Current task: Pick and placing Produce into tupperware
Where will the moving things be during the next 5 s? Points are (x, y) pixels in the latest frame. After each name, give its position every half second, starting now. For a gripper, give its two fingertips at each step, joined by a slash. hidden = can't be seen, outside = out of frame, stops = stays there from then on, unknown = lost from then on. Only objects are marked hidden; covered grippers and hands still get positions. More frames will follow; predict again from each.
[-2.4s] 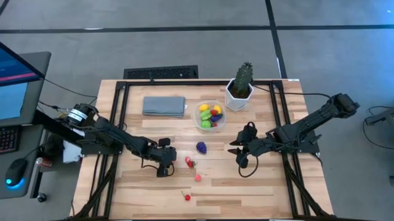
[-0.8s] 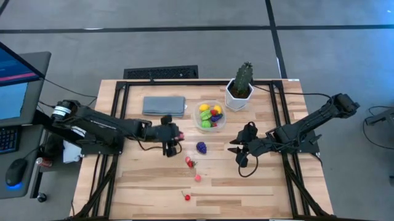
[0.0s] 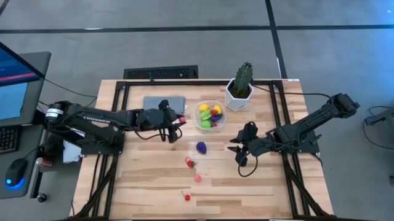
pink toy peach: (182, 120) (188, 117) (194, 114) (198, 114) (202, 107) (203, 108) (203, 111) (203, 111) hidden hidden (199, 122)
robot's left gripper: (185, 117)/(186, 122) (185, 108)/(187, 112) (194, 108)/(196, 113) (200, 112)/(202, 116) (204, 106)/(206, 110) (205, 106)/(208, 109) (206, 108)/(208, 112) (205, 109)/(207, 112) (205, 108)/(208, 114) (206, 115)/(208, 121) (193, 126)/(192, 134)

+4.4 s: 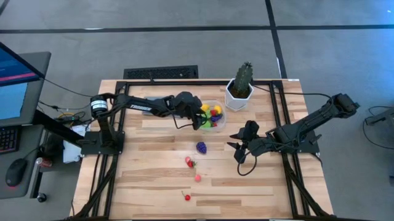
robot's left gripper: (206, 113)/(208, 119) (197, 122)/(197, 130) (182, 143)/(180, 151) (184, 150)/(180, 158) (188, 149)/(185, 157) (189, 152)/(186, 160) (190, 154)/(187, 162) stops

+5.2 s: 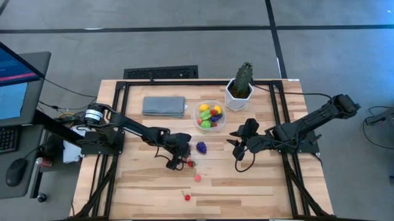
pink toy peach: (188, 160) (188, 160) (189, 159) (190, 157) (192, 149) (194, 134) (197, 123) (197, 115) (195, 109) (196, 109) (198, 113)
robot's left gripper: (191, 155)/(187, 162) (191, 155)/(188, 163) (190, 157)/(188, 161) (190, 157)/(189, 161) (195, 149)/(193, 153) (196, 132)/(196, 136) (198, 122)/(198, 126) (197, 110)/(198, 114) (197, 101)/(199, 105) (201, 107)/(202, 110) (201, 110)/(202, 113)

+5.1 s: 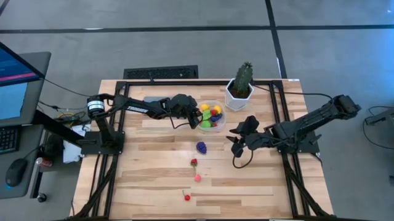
robot's left gripper: (201, 110)/(202, 114) (200, 110)/(203, 116) (200, 123)/(199, 130) (193, 144)/(190, 151) (188, 148)/(185, 157) (181, 151)/(178, 160) (194, 155)/(190, 164) (195, 157)/(191, 165) (197, 158)/(193, 166) (198, 158)/(194, 165) (198, 161)/(194, 168)
robot's right gripper: (227, 136)/(230, 130) (227, 135)/(230, 129) (227, 135)/(230, 129) (226, 138)/(229, 131) (218, 158)/(219, 151) (215, 169)/(215, 162) (215, 168)/(215, 162) stops

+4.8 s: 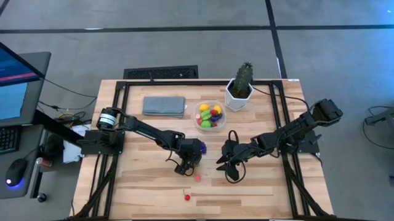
robot's left gripper: (198, 161)/(194, 168) (198, 161)/(194, 167) (197, 159)/(195, 164) (205, 145)/(203, 151) (204, 123)/(203, 129) (204, 108)/(204, 114) (206, 114)/(205, 119) (207, 110)/(207, 117) (197, 114)/(196, 124) (186, 115)/(184, 126) (171, 117)/(171, 128)

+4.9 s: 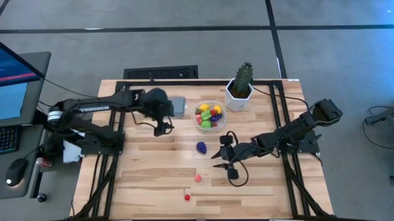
pink toy peach: (198, 178) (198, 178) (199, 178) (200, 178) (201, 178) (201, 177) (201, 177) (202, 173) (204, 168) hidden hidden
robot's left gripper: (174, 116)/(174, 127) (160, 117)/(162, 127) (150, 115)/(152, 125) stops
robot's right gripper: (214, 167)/(212, 158) (202, 180)/(199, 171) (195, 185)/(193, 175) (199, 184)/(197, 175) (201, 182)/(200, 173) (202, 180)/(201, 173) (202, 180)/(201, 173) (202, 178)/(201, 171) (201, 171)/(200, 165) (204, 150)/(205, 144) (208, 125)/(209, 119)

